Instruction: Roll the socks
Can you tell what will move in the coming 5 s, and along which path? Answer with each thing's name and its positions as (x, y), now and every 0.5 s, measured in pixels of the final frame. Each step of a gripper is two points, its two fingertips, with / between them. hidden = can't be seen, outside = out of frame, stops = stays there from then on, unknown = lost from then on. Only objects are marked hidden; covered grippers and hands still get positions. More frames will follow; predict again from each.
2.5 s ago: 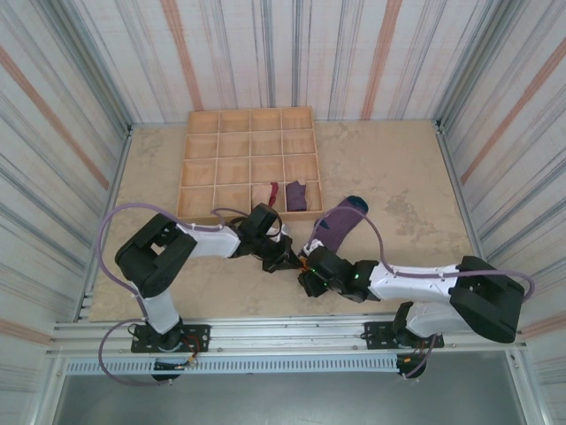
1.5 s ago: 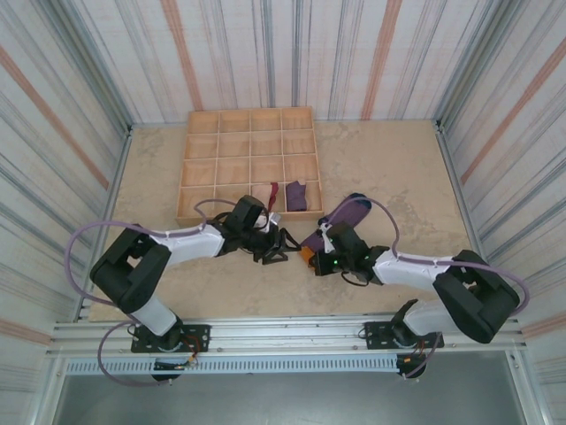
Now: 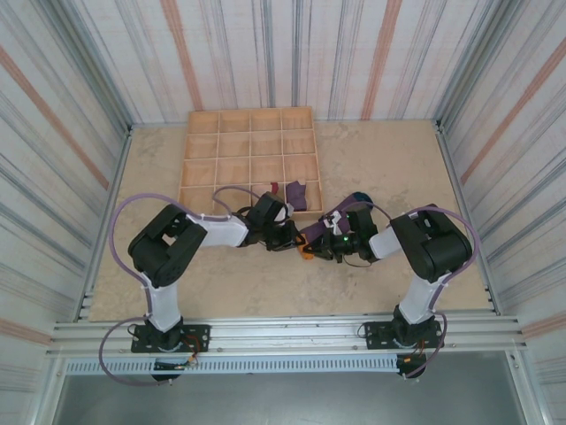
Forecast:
purple sock with teal toe and orange cuff: (336, 221) (333, 231) (328, 234) (326, 234) (335, 228) (337, 227) (338, 227) (336, 228) (326, 233) (322, 234) (327, 232)
robot's left gripper: (300, 244)/(304, 243) (292, 246)/(293, 245) (287, 250)/(289, 249) (283, 252)/(285, 251) (274, 246)/(287, 238) (282, 250)/(294, 244) (300, 244)/(308, 241) (297, 243)/(297, 242) (286, 248)/(287, 248) (282, 251)/(283, 250) (273, 244)/(288, 237)
robot's right gripper: (304, 249)/(304, 250) (298, 243)/(310, 245) (289, 270)/(302, 259) (289, 257)/(290, 256) (306, 250)/(307, 249) (310, 248)/(310, 248) (314, 247)/(314, 248) (308, 238)/(319, 241) (287, 267)/(304, 255) (287, 253)/(288, 252) (300, 251)/(300, 251)

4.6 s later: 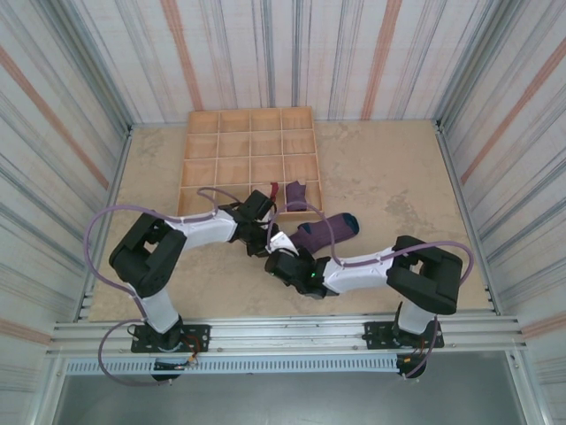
purple sock with teal toe and orange cuff: (322, 234) (328, 232) (329, 233) (331, 233) (322, 234) (320, 236) (322, 237) (323, 237) (325, 237) (324, 240) (309, 246)
robot's left gripper: (278, 253)/(285, 250) (273, 244)/(288, 237) (286, 251)/(301, 246) (297, 248)/(298, 247) (285, 247)/(287, 246) (284, 251)/(286, 250) (270, 251)/(285, 245) (269, 248)/(283, 240) (290, 247)/(303, 242) (297, 243)/(299, 242) (276, 250)/(278, 249)
robot's right gripper: (288, 253)/(288, 253) (301, 251)/(301, 251) (303, 254)/(303, 254) (299, 252)/(306, 253) (281, 273)/(296, 258) (287, 263)/(295, 254) (296, 255)/(297, 255) (299, 250)/(300, 250) (301, 250)/(301, 250) (304, 245)/(308, 250) (282, 260)/(298, 253)

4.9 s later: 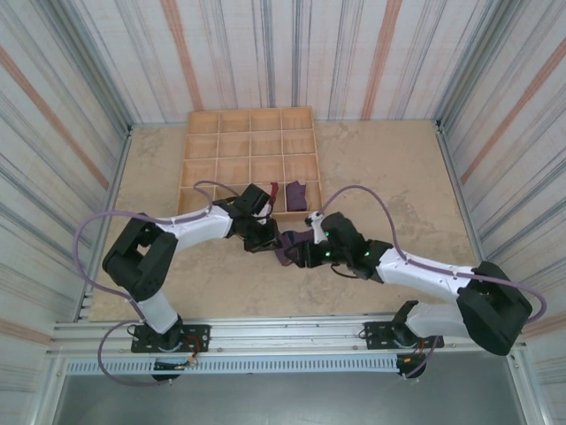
purple sock with teal toe and orange cuff: (310, 245) (307, 247) (314, 249) (320, 251) (326, 254) (328, 256) (328, 256) (308, 252) (301, 255) stops
robot's left gripper: (278, 247)/(280, 247) (275, 254)/(277, 253) (273, 254)/(281, 251) (266, 247)/(281, 239) (279, 255)/(295, 250) (295, 253)/(308, 250) (302, 245)/(303, 245) (278, 252)/(280, 251) (273, 256)/(275, 255) (257, 257)/(274, 248) (270, 227)/(286, 224)
robot's right gripper: (286, 253)/(301, 249) (270, 271)/(285, 257) (279, 259)/(280, 258) (299, 255)/(301, 254) (311, 254)/(312, 254) (310, 255)/(311, 255) (309, 250)/(314, 251) (282, 267)/(297, 255) (276, 266)/(286, 254) (284, 265)/(285, 263) (284, 271)/(285, 270)

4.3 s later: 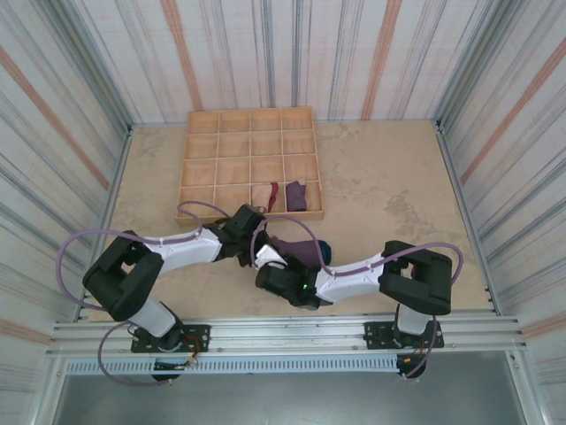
purple sock with teal toe and orange cuff: (300, 254) (300, 254) (301, 253) (302, 253) (305, 253) (304, 252) (294, 247) (293, 244) stops
robot's left gripper: (268, 257)/(277, 252) (257, 234)/(274, 228) (285, 233)/(301, 233) (301, 239)/(313, 241) (308, 247)/(313, 248) (307, 247)/(307, 247) (287, 242)/(287, 242) (286, 239)/(286, 239) (265, 237)/(281, 234) (261, 265)/(285, 255) (276, 258)/(290, 244)
robot's right gripper: (279, 261)/(280, 260) (287, 269)/(288, 268) (285, 274)/(286, 272) (290, 273)/(291, 271) (294, 268)/(295, 267) (294, 269)/(296, 267) (297, 264)/(299, 263) (298, 254)/(299, 254) (296, 251)/(297, 251) stops

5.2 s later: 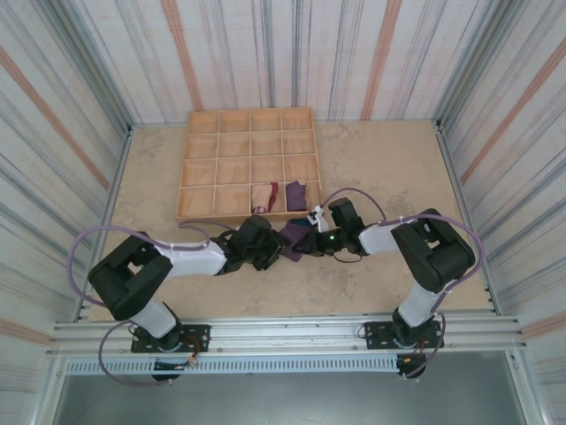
purple sock with teal toe and orange cuff: (294, 239) (294, 241) (294, 243) (293, 245) (288, 245) (288, 241) (295, 236) (302, 236) (306, 236) (311, 237) (305, 239)
robot's left gripper: (278, 255)/(289, 243) (284, 247)/(287, 244) (279, 251)/(281, 249) (272, 256)/(274, 255) (266, 257)/(268, 256) (250, 262)/(267, 247) (247, 260)/(264, 246) (258, 254)/(275, 242) (283, 245)/(298, 236) (298, 236)/(299, 236) (289, 237)/(292, 235)
robot's right gripper: (294, 249)/(295, 249) (294, 247)/(295, 248) (281, 259)/(296, 250) (277, 274)/(288, 258) (271, 259)/(271, 259) (278, 255)/(280, 253) (288, 245)/(290, 244) (298, 243)/(299, 243) (300, 243)/(301, 244) (305, 241)/(307, 244) (304, 246)/(319, 246)

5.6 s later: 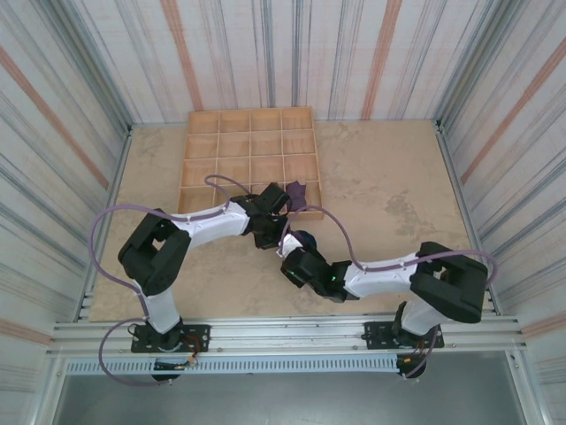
purple sock with teal toe and orange cuff: (298, 245) (293, 243) (288, 240) (296, 236) (301, 238) (305, 239) (307, 240) (305, 240) (290, 228) (256, 205) (233, 198)
robot's left gripper: (284, 243)/(287, 242) (275, 244)/(281, 241) (261, 246)/(279, 236) (271, 246)/(286, 236) (292, 240)/(301, 233) (299, 237)/(302, 235) (301, 238)/(304, 237) (298, 238)/(305, 237) (256, 229)/(283, 223) (203, 228)/(228, 213) (188, 241)/(212, 224)
robot's right gripper: (285, 262)/(299, 247) (283, 248)/(284, 248) (290, 244)/(291, 243) (301, 239)/(302, 239) (306, 239)/(307, 240) (307, 238)/(315, 244) (307, 241)/(323, 246) (307, 242)/(308, 243) (299, 234)/(301, 234) (256, 210)/(258, 211) (232, 199)/(234, 200)

